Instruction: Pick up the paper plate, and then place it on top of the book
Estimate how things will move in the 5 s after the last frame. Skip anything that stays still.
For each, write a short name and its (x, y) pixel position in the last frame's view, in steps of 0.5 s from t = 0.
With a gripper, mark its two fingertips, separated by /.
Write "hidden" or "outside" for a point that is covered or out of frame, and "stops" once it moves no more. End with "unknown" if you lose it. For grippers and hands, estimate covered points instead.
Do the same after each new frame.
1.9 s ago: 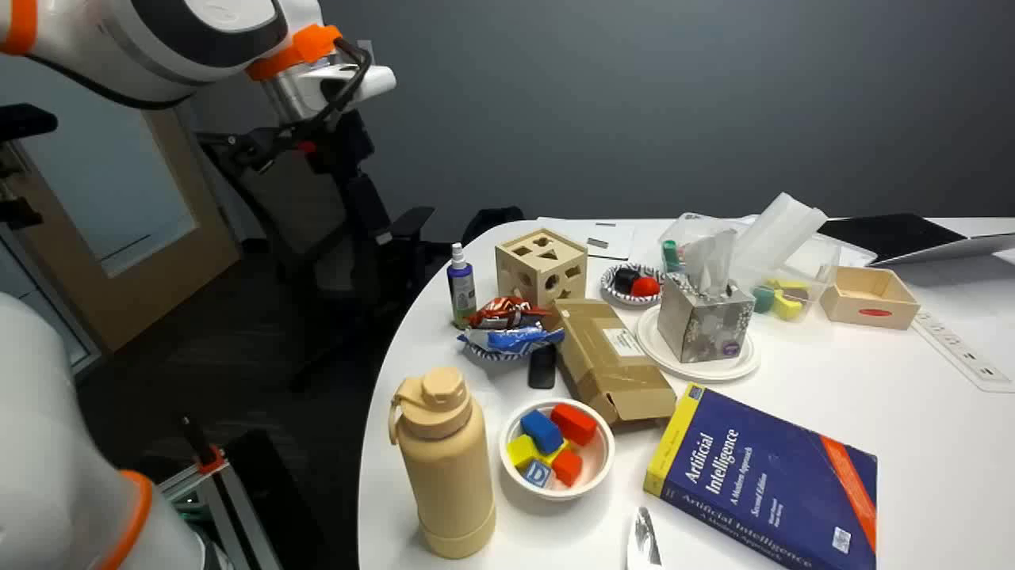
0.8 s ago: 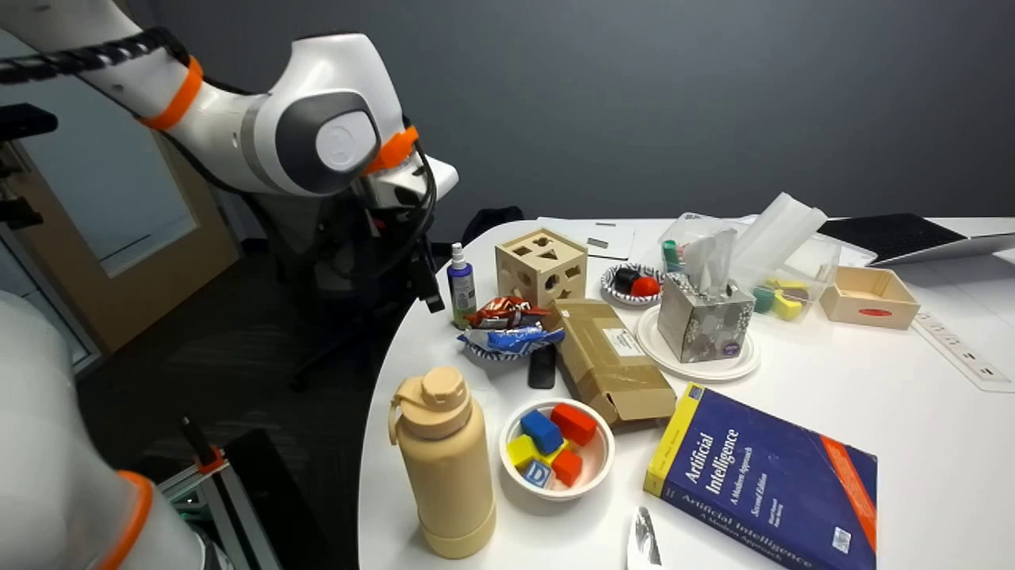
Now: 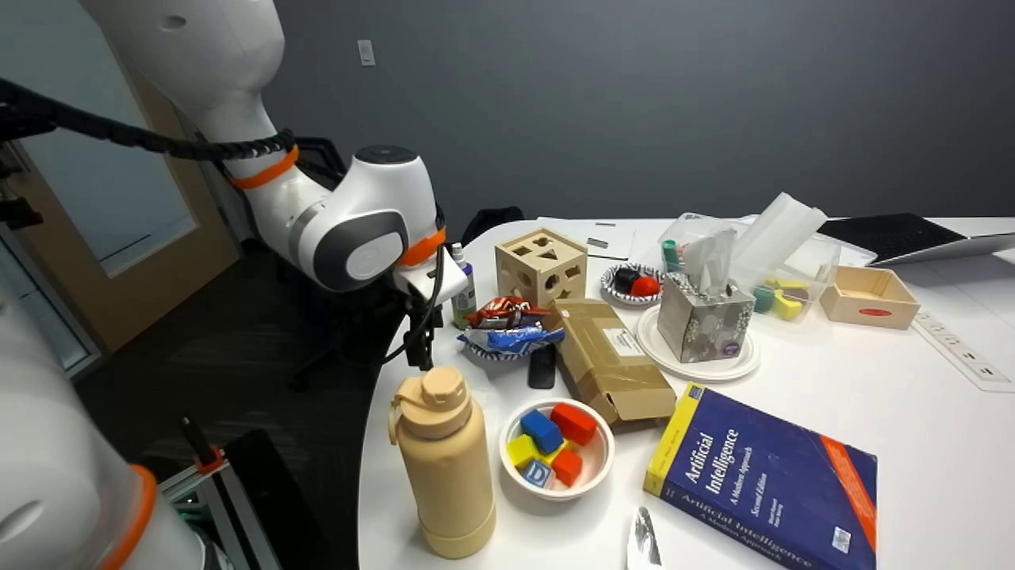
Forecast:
patterned paper plate: (500, 339) (500, 339) (500, 339) (500, 339) (503, 337) (506, 334) (510, 332) (513, 330) (517, 328) (523, 325) (527, 324)
red Doritos bag: (506, 314) (506, 314) (506, 314) (506, 314) (509, 312) (512, 307) (516, 305) (519, 303) (523, 301) (530, 300) (532, 299)
blue snack bag: (511, 340) (511, 340) (511, 340) (511, 340) (514, 337) (517, 334) (519, 332) (521, 330) (525, 328) (533, 323) (537, 320)
gripper: (427, 367)/(435, 328) (439, 376)/(449, 334) (454, 396)/(466, 354) (457, 389)/(468, 346) (462, 384)/(472, 342) (468, 379)/(478, 337) (472, 379)/(482, 338) (477, 378)/(487, 337) (481, 377)/(490, 336) (488, 371)/(499, 331) (496, 375)/(508, 333)

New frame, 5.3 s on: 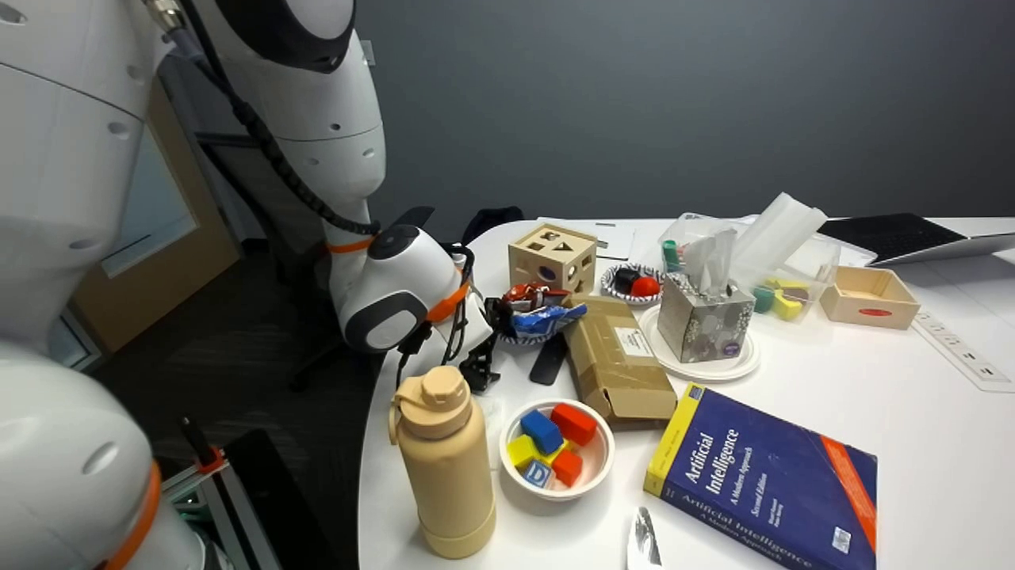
patterned paper plate: (528, 323) (527, 323) (527, 323) (528, 326) (529, 331) (531, 335) (522, 329) (520, 335) (528, 317) (545, 281) (579, 252)
red Doritos bag: (533, 299) (531, 296) (529, 293) (529, 294) (530, 298) (531, 302) (522, 302) (522, 308) (530, 290) (547, 252) (583, 220)
blue snack bag: (539, 320) (538, 317) (537, 315) (538, 317) (541, 322) (544, 327) (536, 321) (535, 326) (544, 307) (561, 269) (599, 237)
gripper: (496, 378)/(509, 337) (496, 380)/(507, 340) (504, 363)/(510, 340) (510, 345)/(511, 340) (513, 347)/(515, 343) (513, 360)/(514, 355) (502, 352)/(503, 347) (499, 362)/(500, 356) (509, 344)/(510, 339) (523, 309)/(524, 304) (564, 281)/(564, 275)

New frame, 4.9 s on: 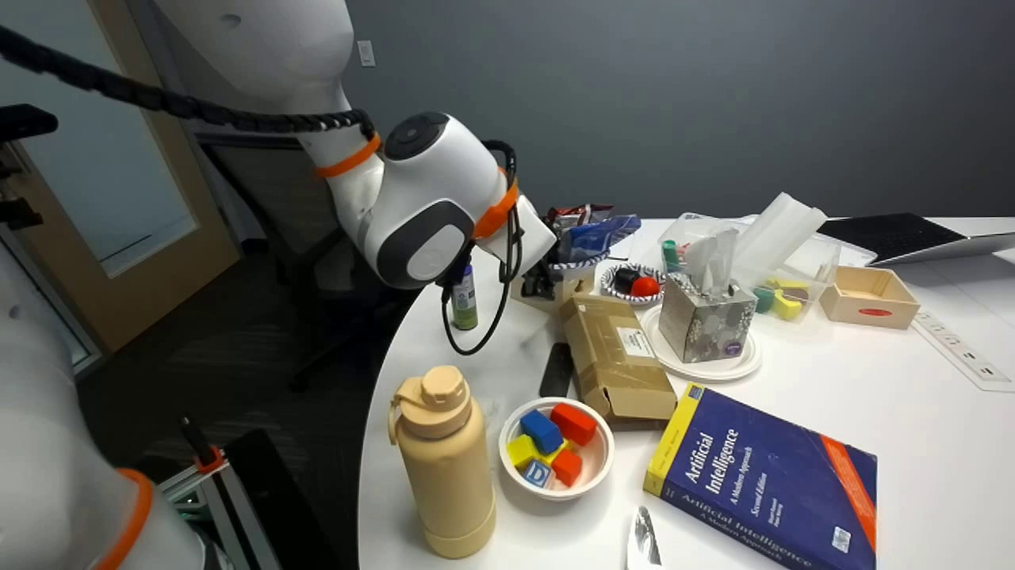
patterned paper plate: (573, 250) (625, 264) (675, 306) (726, 351) (770, 393) (773, 416) (777, 440) (774, 441) (773, 454) (773, 468) (772, 470)
red Doritos bag: (576, 220) (629, 223) (685, 260) (741, 300) (790, 338) (790, 364) (790, 391) (777, 386) (773, 389) (775, 395) (779, 401)
blue snack bag: (592, 236) (648, 245) (707, 291) (767, 339) (818, 385) (818, 412) (817, 439) (808, 434) (816, 441) (826, 452) (826, 458)
gripper: (557, 282)/(557, 277) (603, 288)/(604, 282) (656, 323)/(658, 316) (701, 377)/(704, 369) (724, 420)/(727, 412) (724, 451)/(728, 444) (730, 462)/(734, 455) (726, 476)/(736, 457) (723, 496)/(755, 441) (732, 512)/(773, 448) (751, 523)/(796, 452)

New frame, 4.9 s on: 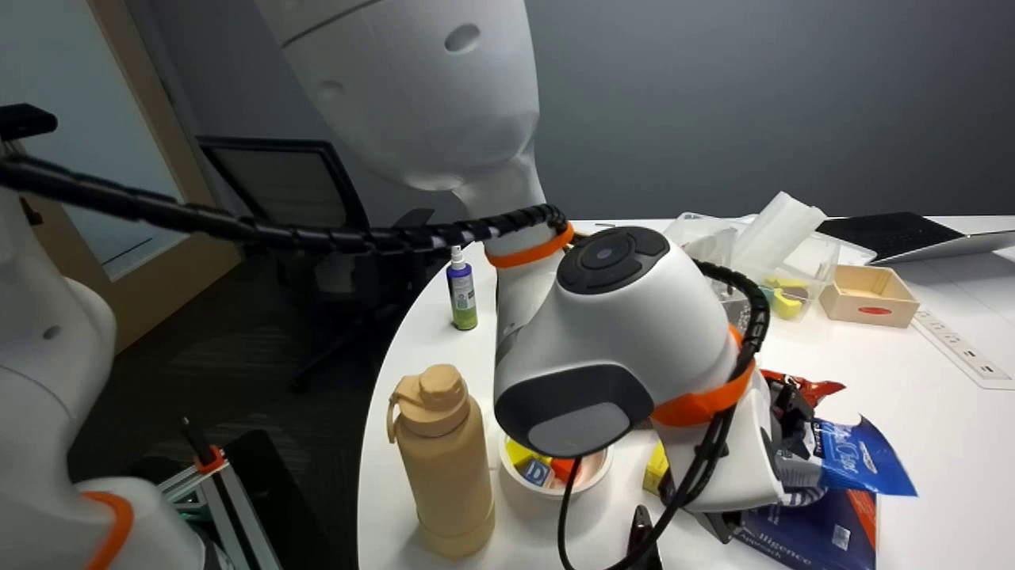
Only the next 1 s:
gripper: (746, 523)/(791, 454) (765, 492)/(801, 412) (730, 458)/(737, 380)

